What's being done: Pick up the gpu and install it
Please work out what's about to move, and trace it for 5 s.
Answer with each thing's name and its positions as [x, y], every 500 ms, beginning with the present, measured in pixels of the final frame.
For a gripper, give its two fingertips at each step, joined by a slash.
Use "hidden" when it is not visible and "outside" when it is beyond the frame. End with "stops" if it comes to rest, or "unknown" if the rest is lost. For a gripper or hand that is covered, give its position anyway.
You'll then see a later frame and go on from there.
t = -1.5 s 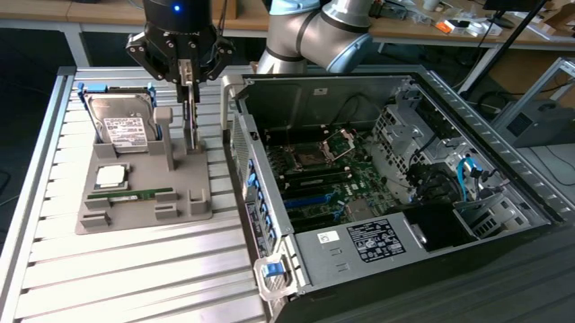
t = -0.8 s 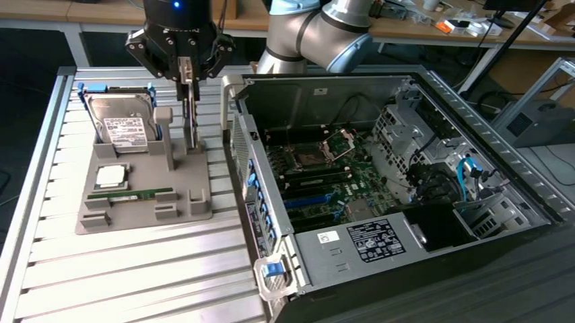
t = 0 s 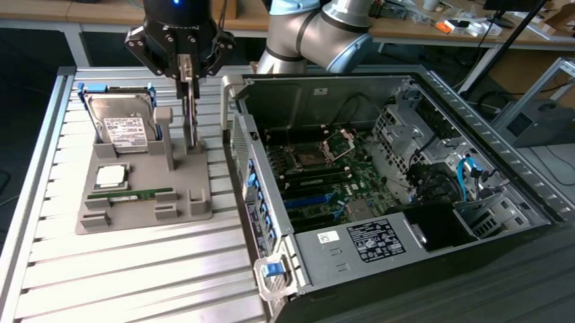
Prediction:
graphics card: [190, 108] [189, 106] [189, 105] [189, 103] [189, 102] [189, 100] [189, 99] [189, 97] stops
black two-finger gripper: [182, 98]/[195, 98] [182, 96]/[195, 96] [182, 95]/[195, 95] [182, 93]/[195, 93] [182, 92]/[195, 92] [182, 90]/[194, 90] [181, 89]/[194, 89] [181, 88]/[194, 88] stops

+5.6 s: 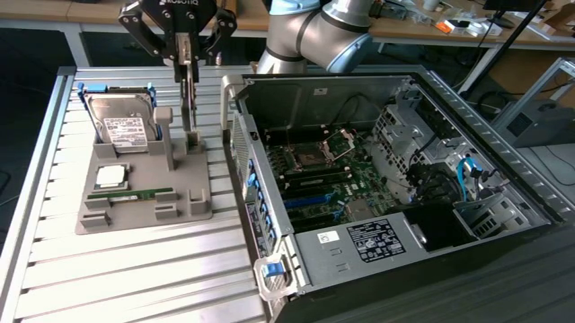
graphics card: [188, 92] [187, 90] [187, 88] [187, 87] [188, 88] [188, 91] [189, 95] [189, 98] [191, 100] [194, 103] [195, 103]
black two-finger gripper: [181, 82]/[193, 82] [181, 80]/[193, 80] [181, 79]/[193, 79] [181, 78]/[193, 78] [181, 79]/[194, 79] [181, 83]/[194, 83] [181, 87]/[195, 87] [182, 89]/[195, 89] [184, 91]/[197, 91] [186, 93]/[201, 93] [188, 93]/[202, 93]

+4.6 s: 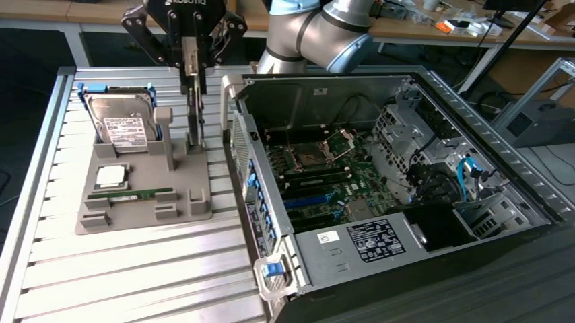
graphics card: [195, 103] [195, 103] [196, 103] [196, 101] [196, 98] [197, 96] [200, 98] [206, 101] [214, 105] [223, 108] [232, 112]
black two-finger gripper: [187, 93]/[201, 93] [188, 93]/[202, 93] [189, 92]/[202, 92] [188, 90]/[202, 90] [188, 87]/[202, 87] [188, 85]/[203, 85] [192, 87]/[206, 87] [197, 89]/[212, 89] [206, 92]/[220, 92] [214, 96]/[229, 96] [223, 99]/[237, 99]

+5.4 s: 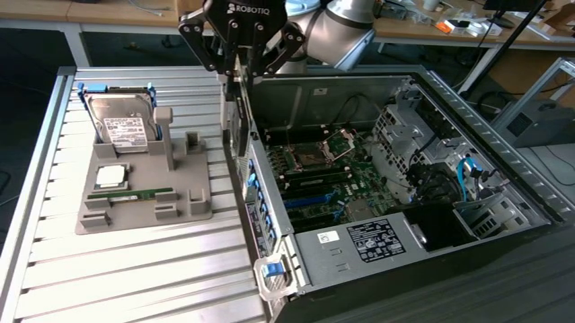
graphics card: [240, 115] [249, 115] [258, 116] [266, 116] [272, 116] [277, 116] [282, 115] [287, 115] [293, 114] [307, 113] [323, 112]
black two-finger gripper: [231, 100]/[245, 100] [240, 101]/[254, 101] [248, 101]/[263, 101] [256, 101]/[270, 101] [262, 101]/[276, 101] [267, 101]/[281, 101] [272, 101]/[286, 101] [277, 100]/[292, 100] [283, 100]/[297, 100] [298, 99]/[312, 99] [315, 98]/[329, 98]

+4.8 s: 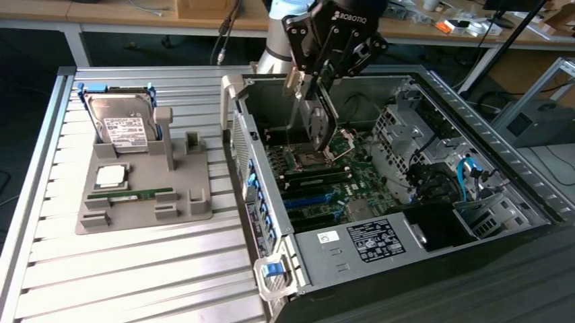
graphics card: [315, 112] [331, 111] [342, 110] [348, 109] [353, 108] [357, 108] [361, 108] [364, 108] [366, 108] stops
black two-finger gripper: [307, 99]/[321, 99] [324, 98]/[337, 98] [335, 97]/[348, 97] [341, 96]/[353, 96] [346, 96]/[358, 96] [350, 96]/[362, 96] [354, 95]/[367, 95] [357, 95]/[370, 95] [360, 96]/[373, 96] stops

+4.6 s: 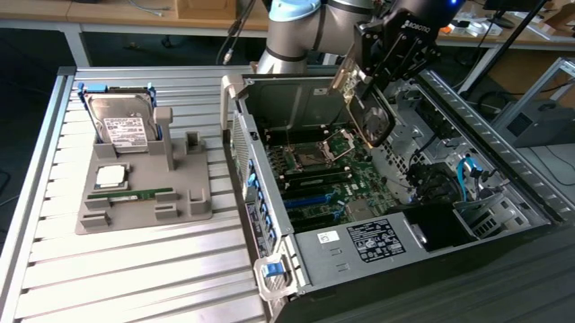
graphics card: [368, 109] [371, 110] [373, 110] [375, 111] [377, 111] [376, 114] [375, 117] [374, 119] [373, 121] stops
black two-finger gripper: [363, 97]/[375, 97] [365, 97]/[377, 97] [367, 97]/[379, 97] [369, 98]/[381, 98] [371, 98]/[383, 98] [370, 100]/[381, 100] [368, 103]/[380, 103] [367, 105]/[379, 105] [366, 107]/[378, 107] [365, 109]/[376, 109] [364, 111]/[375, 111]

